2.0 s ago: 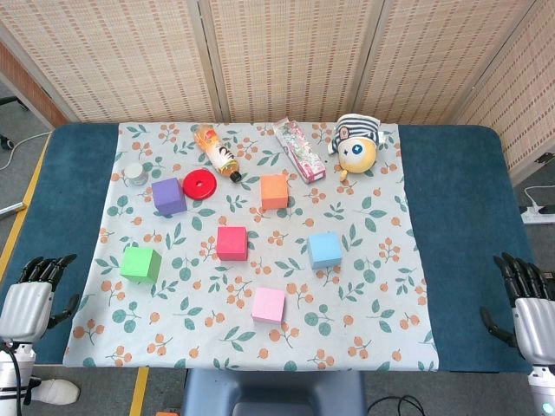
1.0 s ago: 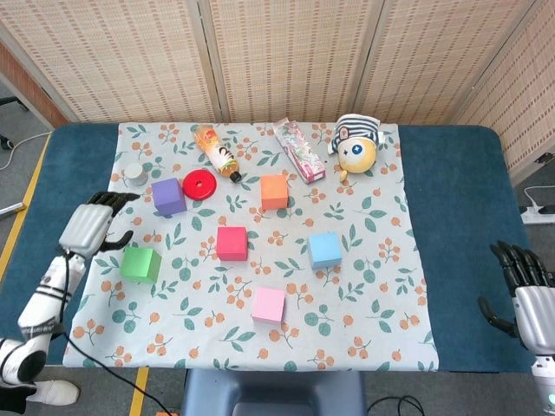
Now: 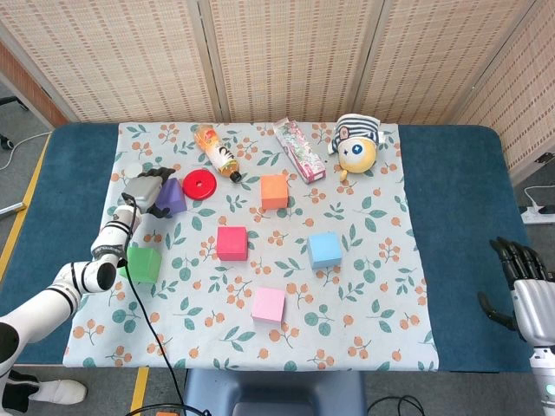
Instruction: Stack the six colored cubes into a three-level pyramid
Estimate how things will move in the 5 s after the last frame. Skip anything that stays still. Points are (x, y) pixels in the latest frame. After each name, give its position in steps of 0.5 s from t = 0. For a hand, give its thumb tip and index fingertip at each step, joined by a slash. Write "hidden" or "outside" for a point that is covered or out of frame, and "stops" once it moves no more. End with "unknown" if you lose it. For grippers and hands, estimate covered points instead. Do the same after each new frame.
purple cube: (169, 197) (171, 198) (172, 206) (171, 236) (189, 244) (197, 243) (202, 243) (204, 244) stops
left robot hand: (169, 210)/(175, 171) (170, 207)/(172, 178) (169, 218)/(176, 185) (167, 250)/(175, 215) (185, 257)/(195, 224) (193, 256)/(205, 224) (200, 254)/(212, 224) (203, 255)/(215, 224) stops
right robot hand: (480, 293)/(490, 241) (478, 291)/(488, 239) (473, 290)/(481, 237) (470, 292)/(478, 239) (472, 292)/(480, 240) (475, 294)/(483, 241) (476, 294)/(485, 242) (478, 294)/(488, 242) stops

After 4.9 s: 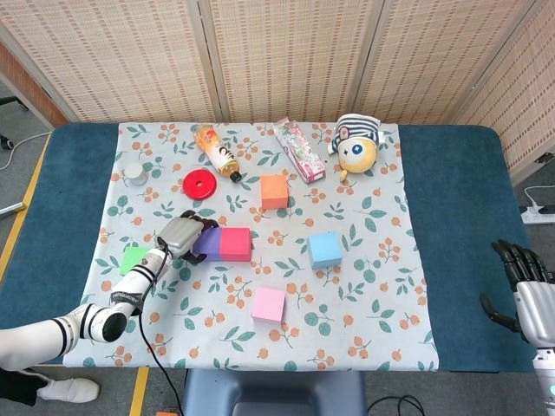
orange cube: (274, 192) (274, 192) (274, 192) (274, 192) (274, 192) (274, 192) (274, 192) (271, 195) (271, 208) (271, 218) (270, 218)
left robot hand: (206, 256)/(219, 225) (205, 257)/(221, 223) (202, 255)/(218, 216) (160, 246)/(170, 205) (139, 259)/(148, 218) (141, 269)/(150, 228) (139, 275)/(147, 234) (140, 277)/(148, 236) (144, 278)/(153, 237) stops
right robot hand: (482, 295)/(492, 243) (482, 295)/(493, 243) (481, 293)/(491, 241) (441, 280)/(438, 228) (371, 246)/(357, 199) (313, 217)/(296, 176) (288, 211)/(273, 173) (286, 216)/(269, 178) (301, 230)/(280, 191) (310, 238)/(288, 197) (287, 235)/(271, 193)

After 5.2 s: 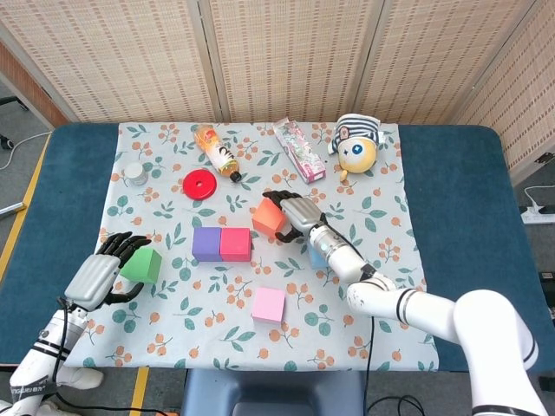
orange cube: (270, 218) (270, 218) (270, 218) (270, 217) (271, 216) (274, 215) (280, 219) (286, 235) (276, 243) (269, 245) (265, 245)
left robot hand: (142, 283)/(152, 241) (143, 284)/(152, 243) (142, 284)/(151, 242) (142, 284)/(150, 243) (142, 285)/(151, 244) (142, 285)/(151, 244) (139, 284)/(148, 243) (133, 279)/(142, 238) (127, 274)/(135, 234) stops
right robot hand: (277, 235)/(263, 194) (269, 234)/(258, 189) (271, 238)/(261, 189) (267, 236)/(259, 189) (268, 231)/(262, 190) (274, 229)/(269, 195) (282, 232)/(274, 198) (290, 249)/(275, 216) (280, 256)/(265, 223) (274, 259)/(259, 226) (270, 259)/(256, 226)

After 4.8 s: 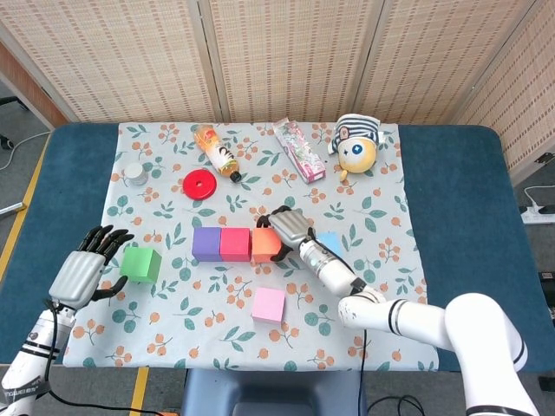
right robot hand: (271, 259)/(257, 226) (269, 258)/(255, 226) (267, 258)/(254, 226) (265, 258)/(253, 226) (264, 257)/(252, 225) (264, 258)/(250, 225) (264, 260)/(247, 216) (276, 249)/(259, 199) (278, 247)/(262, 198) (274, 249)/(257, 203) (288, 241)/(272, 192)

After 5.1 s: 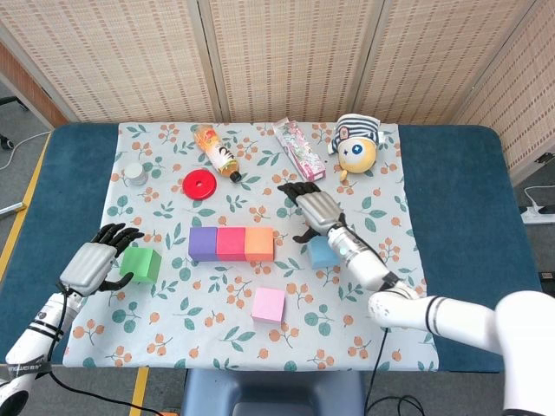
green cube: (140, 264) (140, 264) (142, 263) (152, 251) (174, 228) (201, 225) (213, 232) stops
left robot hand: (132, 273)/(144, 234) (127, 277)/(140, 235) (133, 277)/(144, 240) (146, 263)/(155, 232) (168, 241)/(177, 208) (197, 237)/(204, 203) (209, 245)/(217, 205) stops
right robot hand: (293, 238)/(277, 187) (376, 226)/(372, 166) (413, 243)/(419, 180) (430, 249)/(439, 186) (440, 249)/(453, 186) (447, 252)/(460, 190) stops

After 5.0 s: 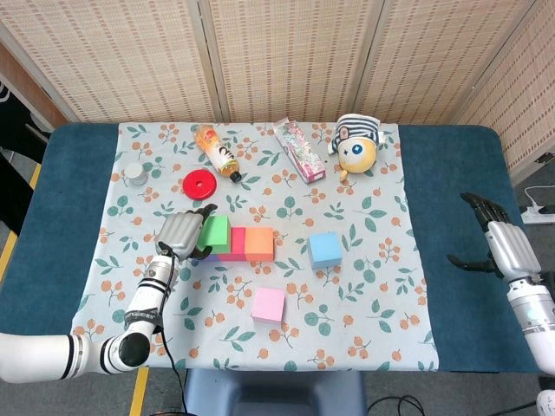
light blue cube: (324, 250) (324, 250) (324, 250) (324, 250) (324, 250) (324, 250) (324, 250) (312, 244) (277, 233) (256, 232) (248, 234)
left robot hand: (211, 247)/(217, 206) (212, 247)/(219, 204) (210, 248)/(216, 202) (204, 245)/(209, 196) (162, 240)/(164, 188) (132, 246)/(133, 197) (134, 261)/(137, 211) (132, 263)/(134, 212) (133, 264)/(136, 214) stops
right robot hand: (447, 256)/(460, 194) (449, 257)/(462, 195) (446, 258)/(457, 197) (437, 261)/(443, 200) (376, 269)/(365, 214) (345, 267)/(330, 218) (333, 264)/(319, 226) (319, 259)/(310, 224) (283, 249)/(277, 213) (262, 247)/(257, 212) (255, 249)/(250, 214)

